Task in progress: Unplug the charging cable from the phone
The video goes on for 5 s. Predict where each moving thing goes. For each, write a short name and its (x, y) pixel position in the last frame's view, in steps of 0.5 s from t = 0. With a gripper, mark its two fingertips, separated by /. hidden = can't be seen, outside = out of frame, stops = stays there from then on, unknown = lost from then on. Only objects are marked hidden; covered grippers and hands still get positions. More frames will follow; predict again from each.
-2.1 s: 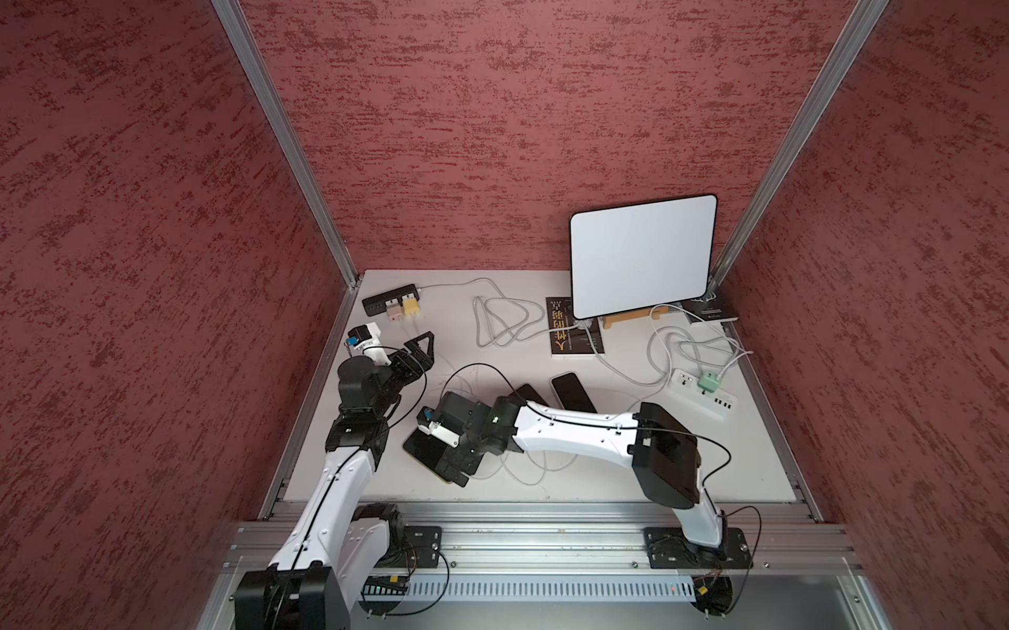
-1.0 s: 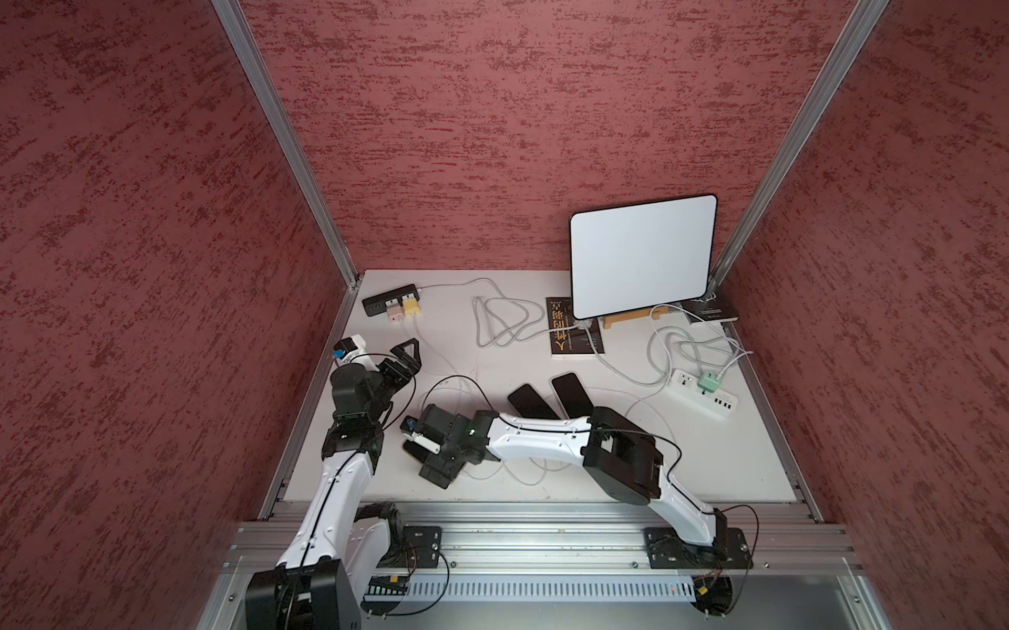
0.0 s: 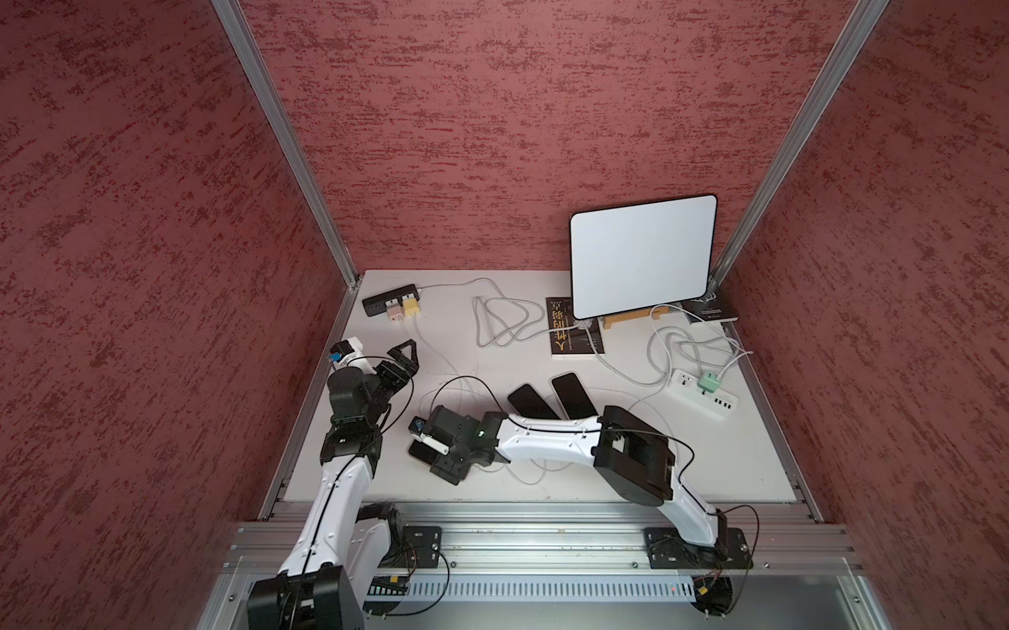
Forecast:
phone with pink case: (438, 458) (450, 418) (470, 398) (482, 383) (487, 373) (484, 372) (484, 372) (484, 372) (476, 369) (470, 363) (470, 362)
robot's left gripper: (391, 363)/(414, 343) (397, 358)/(418, 340) (414, 354)/(434, 341) (443, 353)/(460, 344) (464, 352)/(476, 348) (472, 348)/(480, 349) (480, 348)/(485, 351) (485, 352)/(487, 352) (477, 347)/(480, 348) (468, 344)/(472, 344) (467, 343)/(471, 343)
robot's right gripper: (440, 468)/(455, 438) (447, 432)/(467, 411) (463, 404)/(482, 399) (479, 384)/(492, 387) (485, 374)/(493, 376) (485, 373)/(489, 374) (486, 373)/(487, 374) (485, 374)/(487, 374) (489, 382)/(492, 379) (493, 406)/(499, 398) (488, 418)/(493, 410)

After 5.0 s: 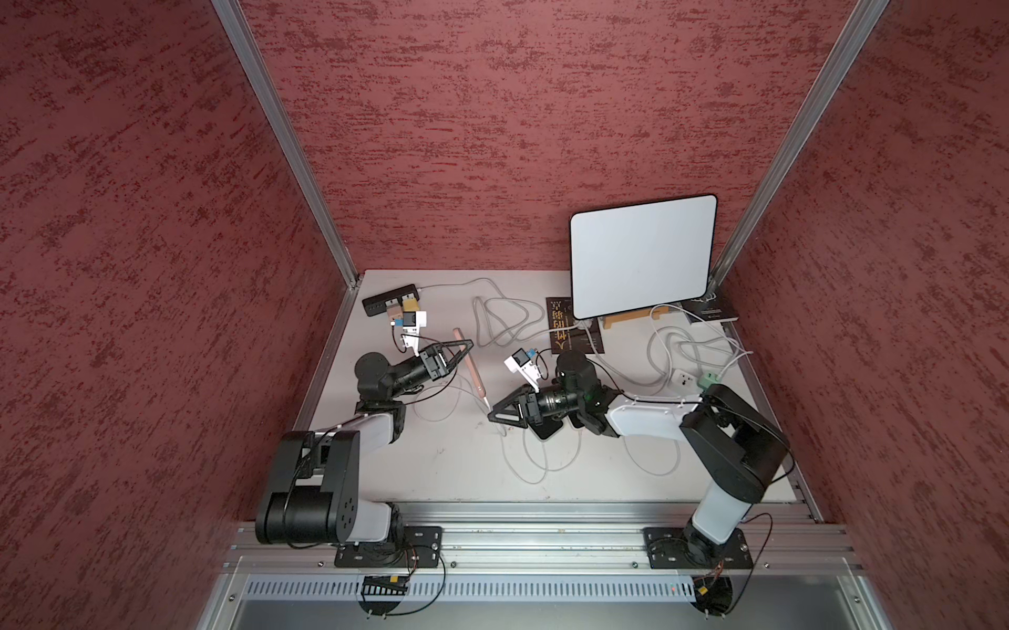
phone with pink case: (470, 362) (470, 362) (470, 362) (468, 360) (467, 360) (469, 361) (471, 364) (471, 364) (471, 367) (478, 387) (473, 420)
robot's left gripper: (467, 343)/(471, 343) (466, 343)/(471, 342) (466, 343)/(470, 342) (464, 341)/(468, 340) (462, 340)/(467, 339) (468, 342)/(472, 343) (472, 344)/(476, 347) (473, 345)/(477, 347) (472, 344)/(477, 347) (451, 341)/(466, 339) (427, 344)/(448, 334)
robot's right gripper: (488, 418)/(493, 411) (488, 416)/(490, 415) (488, 415)/(489, 414) (488, 419)/(488, 418) (486, 424)/(492, 417) (481, 407)/(489, 398) (475, 398)/(483, 391) (476, 397)/(483, 392) (477, 399)/(483, 393) (485, 419)/(496, 412) (487, 439)/(501, 423)

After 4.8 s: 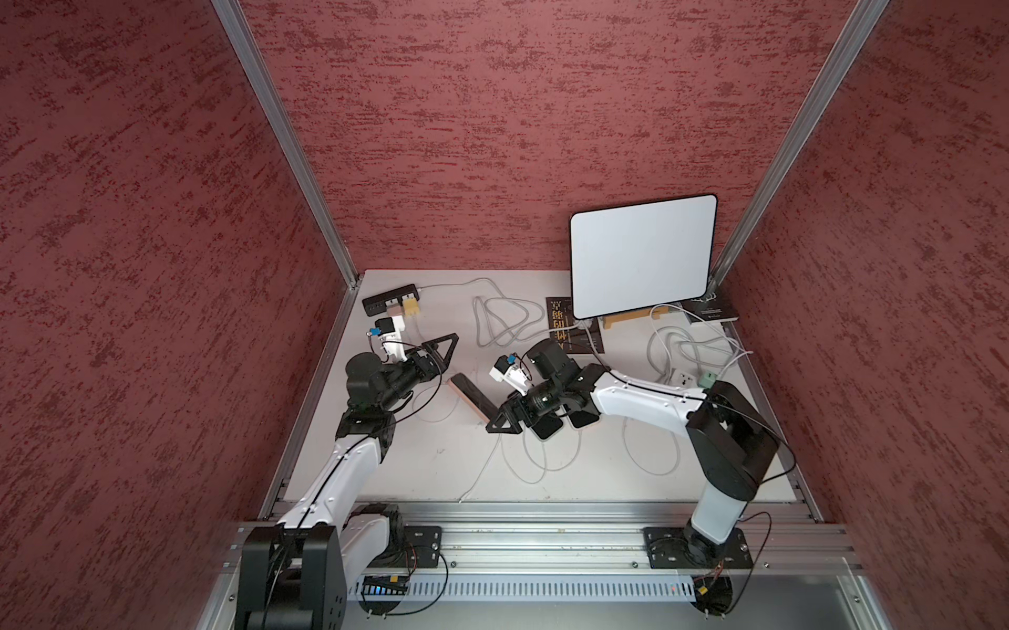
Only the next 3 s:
phone with pink case: (475, 400) (472, 436) stops
robot's left gripper: (437, 344)/(456, 337) (424, 347)/(445, 336) (421, 349)/(442, 337) (413, 351)/(439, 340) (396, 350)/(428, 341) (386, 351)/(423, 345) (390, 355)/(426, 352)
robot's right gripper: (487, 430)/(501, 419) (486, 446)/(500, 427) (484, 456)/(498, 431) (492, 463)/(506, 438) (493, 437)/(515, 408) (580, 358)/(613, 348) (638, 353)/(674, 353)

